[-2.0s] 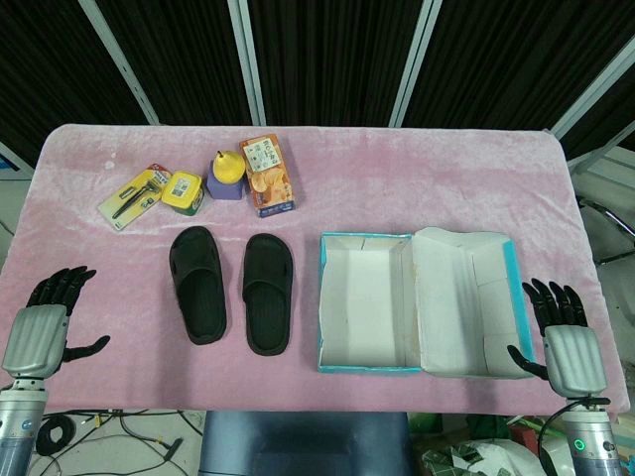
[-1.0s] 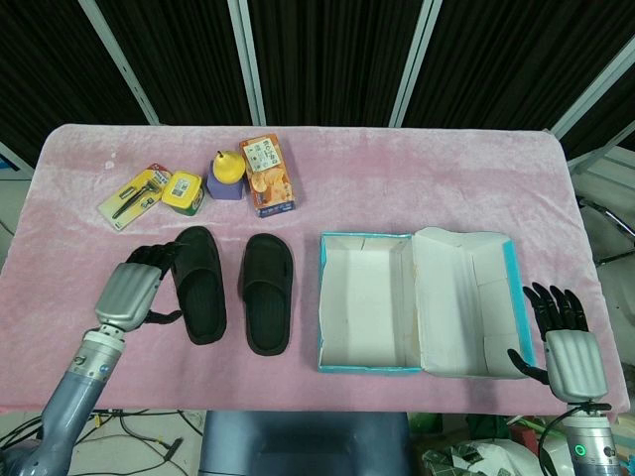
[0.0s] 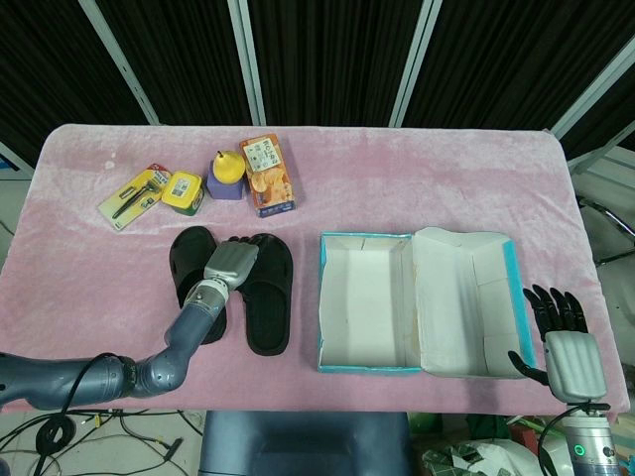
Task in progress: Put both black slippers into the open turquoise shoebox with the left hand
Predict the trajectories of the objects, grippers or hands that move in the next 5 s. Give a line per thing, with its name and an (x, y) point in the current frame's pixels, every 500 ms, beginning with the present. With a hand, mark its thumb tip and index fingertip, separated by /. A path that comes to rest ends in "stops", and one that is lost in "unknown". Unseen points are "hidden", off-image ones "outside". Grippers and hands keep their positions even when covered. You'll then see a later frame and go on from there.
black slipper: (268, 295) (267, 302) (270, 290) (325, 290) (375, 292) (395, 301) (390, 300) (376, 288) (374, 290) stops
open turquoise shoebox: (422, 302) (422, 302) (422, 302) (422, 302) (422, 302) (422, 302) (422, 302) (412, 286) stops
left robot hand: (254, 292)/(268, 238) (258, 289)/(271, 247) (263, 277)/(272, 234) (310, 277)/(323, 229) (359, 279)/(375, 231) (382, 288)/(398, 244) (377, 289)/(395, 245) (358, 280)/(373, 235) (357, 286)/(374, 239) (355, 291)/(380, 234) (350, 288)/(382, 227)
right robot hand: (510, 352)/(524, 289) (511, 353)/(526, 289) (510, 352)/(525, 289) (515, 353)/(530, 290) (519, 354)/(536, 291) (522, 355)/(541, 292) (525, 356)/(545, 293) stops

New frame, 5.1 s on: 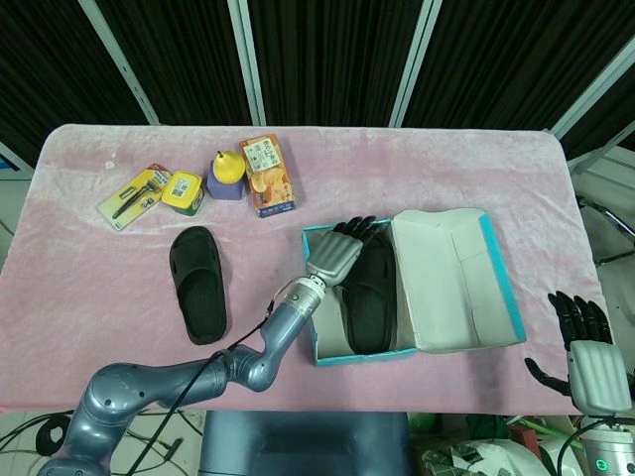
black slipper: (198, 286) (198, 286) (198, 286) (198, 286) (198, 286) (198, 286) (210, 280) (229, 270) (296, 267) (336, 281) (338, 286)
left robot hand: (349, 288)/(382, 225) (342, 286)/(363, 212) (246, 291)/(252, 221) (193, 290)/(185, 226) (185, 287)/(177, 226) (194, 285)/(194, 231) (206, 276)/(206, 227) (220, 264)/(212, 216) (287, 260)/(289, 205) (330, 273)/(337, 219) (328, 283)/(341, 228)
right robot hand: (526, 358)/(549, 294) (522, 355)/(544, 291) (517, 355)/(535, 291) (515, 355)/(533, 291) (513, 355)/(531, 291) (514, 356)/(533, 291) (515, 356)/(534, 292) (516, 356)/(535, 292) (516, 356)/(535, 291) (521, 357)/(541, 291) (522, 357)/(543, 292)

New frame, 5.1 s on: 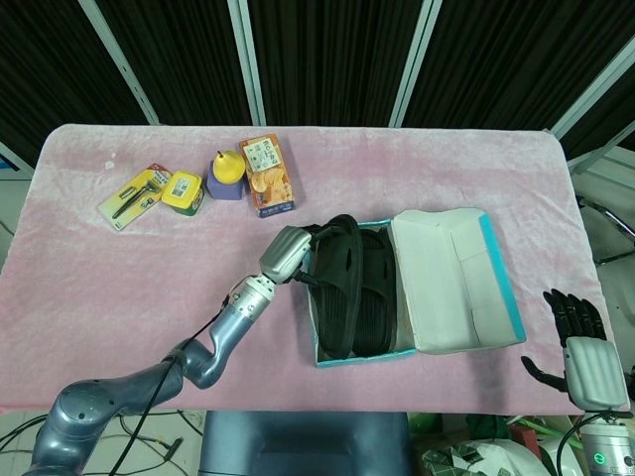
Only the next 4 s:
black slipper: (336, 287) (332, 296) (328, 295) (332, 291) (329, 292) (328, 293) (325, 295) (317, 297) (317, 299)
left robot hand: (325, 285)/(340, 229) (322, 294)/(344, 240) (324, 295)/(338, 234) (341, 263)/(338, 224) (338, 272)/(335, 226) (348, 293)/(346, 243) (357, 299)/(357, 246) (345, 295)/(342, 243) (348, 295)/(342, 246)

